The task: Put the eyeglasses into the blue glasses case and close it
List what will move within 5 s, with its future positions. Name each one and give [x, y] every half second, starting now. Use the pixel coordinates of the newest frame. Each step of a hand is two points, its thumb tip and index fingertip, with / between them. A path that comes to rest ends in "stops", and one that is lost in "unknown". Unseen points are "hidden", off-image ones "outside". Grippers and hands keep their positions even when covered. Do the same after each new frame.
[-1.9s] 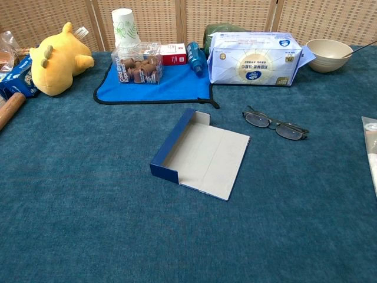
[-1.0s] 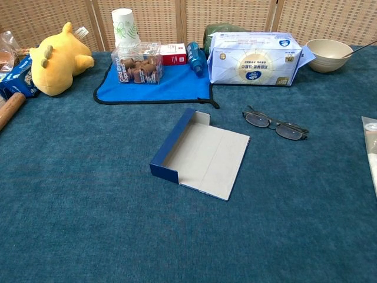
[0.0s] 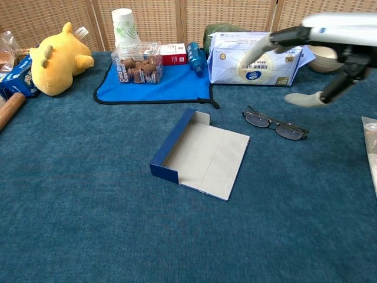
blue glasses case: [201, 155] [201, 155] [201, 155] [204, 156] [216, 163] [234, 174] stops
silver robot hand: [286, 98]/[242, 65] [207, 105]/[178, 89] [166, 115]/[149, 111] [169, 127]/[160, 128] [192, 136]/[185, 137] [216, 140]/[210, 140] [211, 98]/[199, 96] [250, 100]/[233, 82] [256, 116]/[231, 84] [261, 124]/[234, 91] [270, 124]/[242, 91]

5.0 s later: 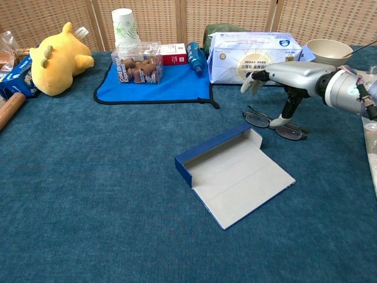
dark-framed eyeglasses: [274, 124] [280, 121] [282, 119] [282, 119] [280, 117] [276, 109] [280, 101] [282, 116] [280, 146] [259, 164] [248, 175]
silver robot hand: [270, 124]/[242, 91] [283, 120]/[255, 87] [282, 118]/[262, 96] [278, 118]/[266, 106] [273, 116]/[273, 110] [273, 111]/[278, 106] [277, 103]/[284, 98] [282, 118]/[290, 111] [281, 147]/[290, 140] [260, 164]/[267, 158] [249, 173]/[254, 168]

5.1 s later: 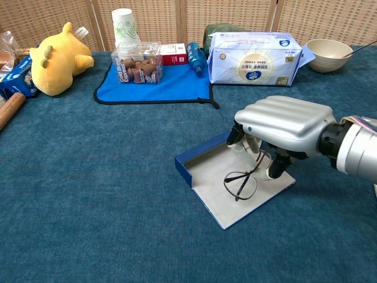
blue glasses case: [234, 174] [234, 174] [234, 174] [234, 174] [234, 174] [234, 174] [234, 174] [234, 174] [233, 175] [233, 175] [226, 169]
dark-framed eyeglasses: [249, 175] [252, 176] [242, 173] [242, 173] [242, 173] [242, 173] [242, 174] [242, 175] [240, 177] [240, 177] [234, 169]
silver robot hand: [250, 173]/[254, 167] [249, 172]/[252, 167] [246, 169]/[225, 150] [238, 156]/[206, 132] [235, 157]/[197, 126] [235, 163]/[199, 130] [238, 159]/[201, 123] [242, 166]/[211, 129] [240, 167]/[205, 126] [255, 178]/[206, 130] [237, 176]/[186, 120]

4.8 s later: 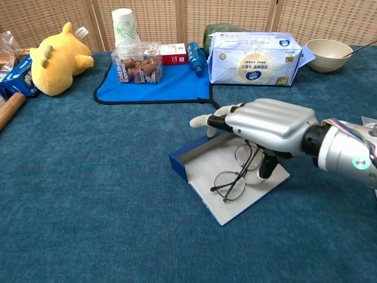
blue glasses case: [228, 170] [223, 167] [223, 167] [223, 167] [223, 167] [223, 167] [223, 167] [229, 169] [249, 175] [249, 175] [253, 179]
dark-framed eyeglasses: [238, 171] [228, 167] [224, 161] [213, 153] [211, 152] [211, 152] [211, 152] [217, 154] [240, 155] [240, 156] [246, 158]
silver robot hand: [242, 180]/[191, 124] [230, 169]/[178, 114] [220, 162]/[171, 113] [209, 155]/[160, 106] [228, 151]/[179, 103] [231, 156]/[185, 122] [219, 162]/[175, 134] [214, 167]/[193, 143] [243, 159]/[230, 136] [241, 148]/[230, 127] [256, 160]/[246, 138]

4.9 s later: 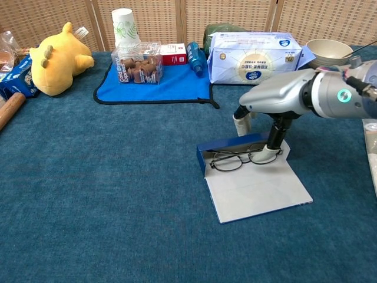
blue glasses case: [252, 177] [262, 185] [263, 199] [265, 210] [265, 212] [266, 214] [278, 224] [284, 228] [288, 235] [290, 245] [292, 256]
dark-framed eyeglasses: [244, 157] [259, 165] [258, 177] [261, 185] [260, 187] [259, 189] [269, 196] [273, 200] [278, 207] [281, 217] [282, 227]
silver robot hand: [253, 159]/[243, 137] [276, 169]/[264, 143] [264, 180]/[253, 154] [268, 188]/[255, 161] [240, 189]/[231, 164] [222, 188]/[210, 164] [240, 207]/[224, 177] [266, 204]/[252, 177] [286, 214]/[269, 183] [294, 226]/[275, 192] [288, 238]/[267, 201]

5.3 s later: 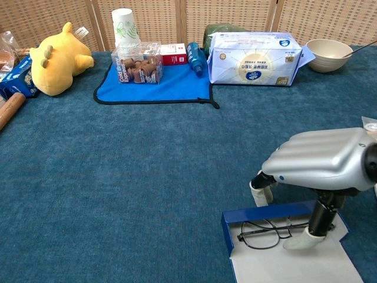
silver robot hand: [284, 245]/[263, 207] [286, 237]/[266, 203] [294, 202]/[272, 168] [345, 194]/[302, 129] [376, 218]/[332, 150] [376, 242]/[356, 172] [376, 268]/[350, 201] [376, 278]/[349, 216] [376, 282]/[350, 225] [375, 282]/[343, 226] [371, 282]/[327, 224]

